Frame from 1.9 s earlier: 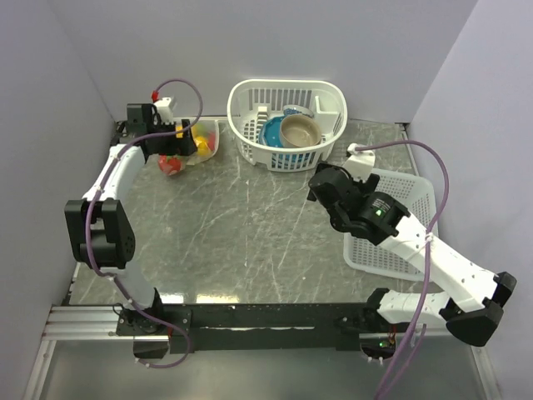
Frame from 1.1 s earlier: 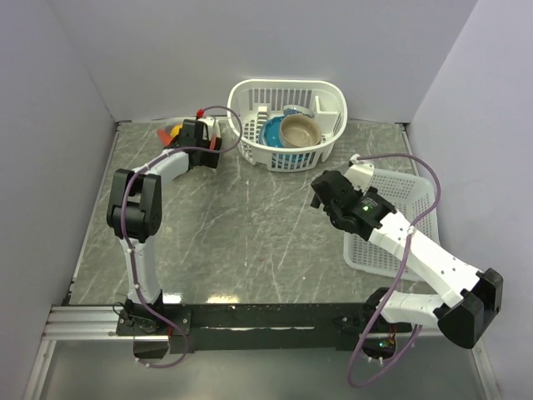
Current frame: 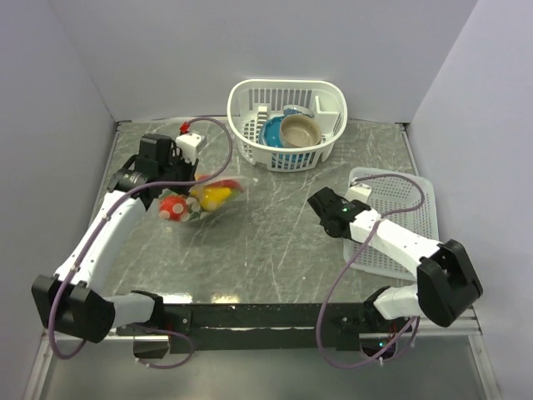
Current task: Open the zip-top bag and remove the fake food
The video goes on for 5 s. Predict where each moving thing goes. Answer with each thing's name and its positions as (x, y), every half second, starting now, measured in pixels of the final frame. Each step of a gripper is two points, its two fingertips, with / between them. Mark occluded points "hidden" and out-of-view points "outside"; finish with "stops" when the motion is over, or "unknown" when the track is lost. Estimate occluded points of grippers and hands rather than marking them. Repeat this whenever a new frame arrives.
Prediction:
polka-dot zip-top bag of fake food: (202, 198) (206, 213) (211, 224) (215, 232) (216, 237) (235, 260) (226, 262) (225, 257) (226, 244) (221, 253) (221, 256)
shallow white perforated tray: (391, 224) (361, 225) (343, 226) stops
red chili pepper: (225, 185) (229, 204) (233, 218) (236, 227) (236, 230) (231, 245) (223, 244) (222, 236) (221, 229) (221, 237) (223, 238)
round yellow-orange fake fruit: (201, 184) (206, 199) (212, 209) (218, 219) (220, 225) (238, 248) (230, 248) (228, 243) (227, 237) (222, 246) (222, 247)
robot's left gripper: (195, 182)/(195, 182) (199, 204)/(199, 204) (202, 215)/(202, 215) (209, 218)/(209, 218) (208, 209)/(211, 230) (219, 187)/(222, 219) (224, 222)/(223, 254) (224, 221)/(228, 244) (226, 229)/(226, 229) stops
robot's right gripper: (335, 222)/(360, 232) (281, 224)/(305, 228) (272, 224)/(296, 217) (255, 245)/(271, 226) (262, 236)/(262, 236) (244, 227)/(244, 227) (235, 237)/(235, 237) (231, 236)/(231, 236) (228, 231)/(238, 216) (258, 247)/(273, 218) (255, 257)/(266, 227)

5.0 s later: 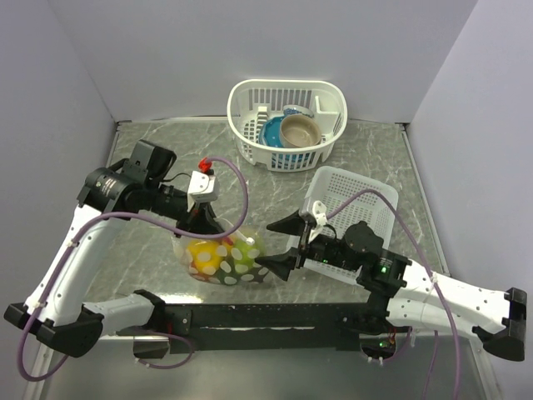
polka-dot zip-top bag of fake food: (221, 256) (222, 256) (225, 258) (238, 258) (236, 270) (233, 275) (229, 268) (229, 265) (230, 272) stops
red chili pepper: (223, 238) (225, 240) (224, 243) (230, 245) (228, 257) (225, 263) (224, 256) (223, 252) (224, 256) stops
round yellow-orange fake fruit: (222, 248) (224, 248) (232, 245) (240, 248) (238, 259) (235, 264) (234, 257) (232, 253) (232, 258) stops
robot's left gripper: (225, 233)/(225, 233) (225, 236)/(225, 236) (227, 239)/(227, 239) (230, 226)/(225, 255) (233, 231)/(232, 235) (228, 236)/(226, 250) (228, 241)/(228, 241) (226, 243)/(226, 243) (229, 231)/(227, 249) (245, 220)/(240, 240) (244, 236)/(243, 240)
robot's right gripper: (255, 258)/(266, 227) (247, 254)/(256, 221) (240, 244)/(249, 215) (237, 235)/(238, 233) (226, 247)/(226, 245) (227, 252)/(227, 250) (225, 261)/(228, 243) (236, 254)/(238, 243) (237, 247)/(237, 247) (231, 250)/(231, 250) (231, 251)/(231, 251)

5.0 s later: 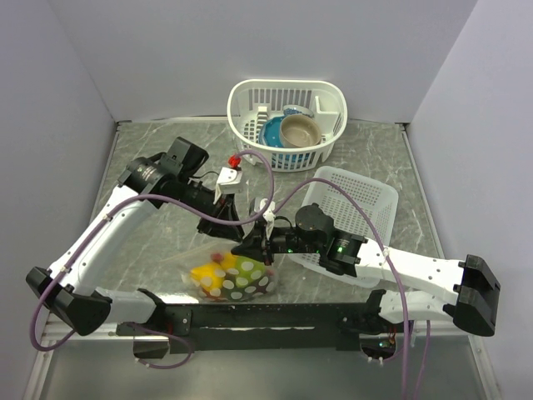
polka-dot zip-top bag of fake food: (227, 271) (227, 271) (233, 268) (238, 266) (240, 265) (242, 264) (244, 263) (243, 263) (239, 262) (251, 254) (238, 235)
red chili pepper: (222, 258) (222, 258) (226, 254) (230, 253) (232, 252) (233, 251) (234, 250) (232, 252) (229, 251) (241, 242) (233, 222)
round yellow-orange fake fruit: (230, 262) (230, 262) (236, 257) (241, 255) (243, 254) (245, 253) (246, 252) (245, 252) (242, 252) (253, 243) (244, 225)
robot's left gripper: (244, 235)/(243, 240) (242, 239)/(241, 241) (241, 239)/(240, 240) (237, 238)/(237, 239) (240, 217)/(239, 234) (246, 227)/(243, 240) (241, 232)/(240, 236) (238, 235)/(238, 238) (237, 236)/(237, 239) (224, 228)/(224, 231) (172, 210)/(176, 219)
robot's right gripper: (231, 251)/(231, 251) (231, 250)/(231, 250) (237, 243)/(237, 243) (248, 238)/(248, 238) (246, 240)/(246, 240) (247, 239)/(247, 239) (250, 237)/(250, 237) (246, 236)/(247, 233) (243, 230)/(243, 230) (269, 211)/(269, 211) (254, 203)/(254, 203)

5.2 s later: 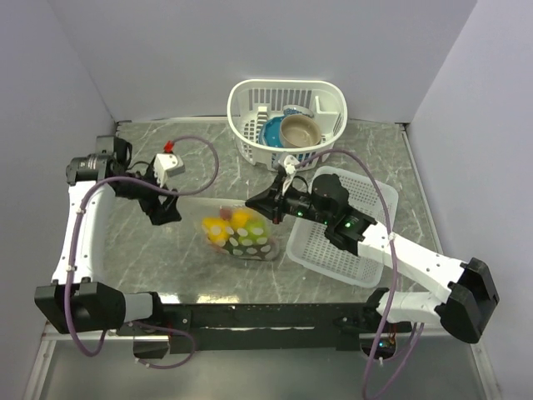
polka-dot zip-top bag of fake food: (234, 228) (240, 245) (242, 249) (241, 249) (242, 251) (247, 251) (232, 233) (177, 194) (200, 244) stops
red chili pepper: (231, 215) (236, 228) (238, 231) (236, 232) (236, 233) (241, 235) (227, 225) (183, 196) (222, 243) (218, 245) (209, 247)
round yellow-orange fake fruit: (241, 218) (245, 231) (247, 235) (247, 235) (248, 236) (252, 235) (241, 224) (173, 192) (199, 230) (202, 229) (203, 229)
robot's left gripper: (172, 195)/(182, 217) (210, 197)/(214, 218) (212, 213)/(214, 231) (226, 215)/(227, 232) (220, 227)/(222, 244) (223, 237)/(224, 245) (222, 205)/(222, 205) (199, 194)/(199, 194) (220, 235)/(220, 235) (224, 240)/(224, 240) (204, 223)/(214, 242)
robot's right gripper: (246, 202)/(246, 202) (244, 234)/(244, 234) (246, 238)/(246, 238) (244, 242)/(244, 242) (246, 243)/(246, 243) (247, 244)/(247, 244) (247, 229)/(248, 227) (251, 213)/(259, 205) (248, 244)/(251, 240) (223, 249)/(228, 242) (207, 248)/(214, 233)

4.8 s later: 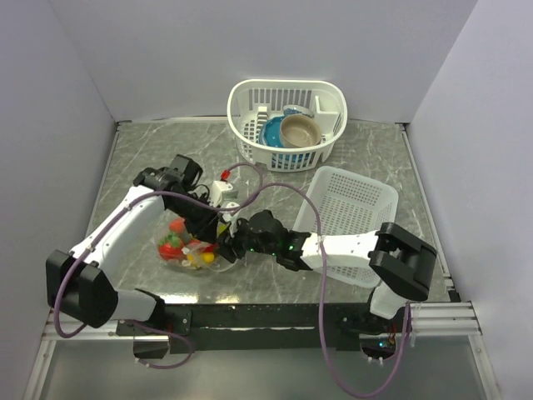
polka-dot zip-top bag of fake food: (197, 244) (197, 241) (201, 242) (197, 243) (197, 243) (195, 233) (198, 238) (203, 239) (206, 239) stops
red chili pepper: (207, 248) (212, 247) (218, 245) (215, 247) (212, 248) (220, 248) (227, 246) (252, 232) (302, 209) (327, 224) (331, 232)
round yellow-orange fake fruit: (203, 229) (203, 229) (204, 231) (205, 232) (206, 233) (209, 224) (207, 228) (207, 230) (208, 230) (211, 230) (214, 231)
robot's left gripper: (215, 238)/(218, 243) (191, 178)/(203, 200) (172, 203)/(186, 214) (175, 223)/(186, 232) (182, 231)/(188, 237) (184, 210)/(189, 216) (171, 223)/(184, 234) (161, 221)/(173, 231) (169, 225)/(174, 229) (176, 223)/(176, 223) (185, 210)/(185, 210)
robot's right gripper: (213, 249)/(221, 235) (218, 251)/(225, 239) (234, 251)/(238, 244) (224, 265)/(233, 249) (210, 258)/(219, 241) (221, 259)/(224, 253) (224, 259)/(228, 253) (245, 239)/(250, 233) (306, 198)/(314, 197) (309, 209)/(337, 211) (266, 241)/(286, 230)

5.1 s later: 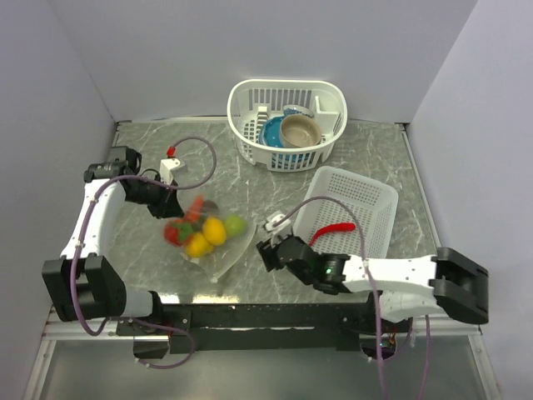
polka-dot zip-top bag of fake food: (209, 236) (208, 239) (202, 235) (194, 230) (196, 233) (195, 235) (195, 236) (196, 237) (199, 238) (200, 238) (204, 239)
round yellow-orange fake fruit: (214, 231) (215, 232) (213, 229) (211, 224) (211, 227) (214, 230) (216, 235) (219, 238) (223, 240) (233, 237) (261, 219)
robot's left gripper: (185, 214)/(185, 214) (181, 225)/(181, 225) (181, 226)/(181, 226) (182, 229)/(182, 229) (159, 229)/(175, 239) (178, 232)/(183, 235) (179, 220)/(181, 222) (190, 238)/(190, 238) (188, 235)/(188, 235) (185, 231)/(185, 231) (184, 229)/(184, 229)
robot's right gripper: (260, 250)/(275, 238) (239, 259)/(248, 250) (218, 247)/(239, 228) (207, 232)/(229, 216) (217, 246)/(239, 230) (211, 250)/(231, 233) (210, 251)/(230, 234) (198, 242)/(219, 224) (219, 254)/(234, 241) (228, 252)/(244, 239) (277, 224)/(298, 220)

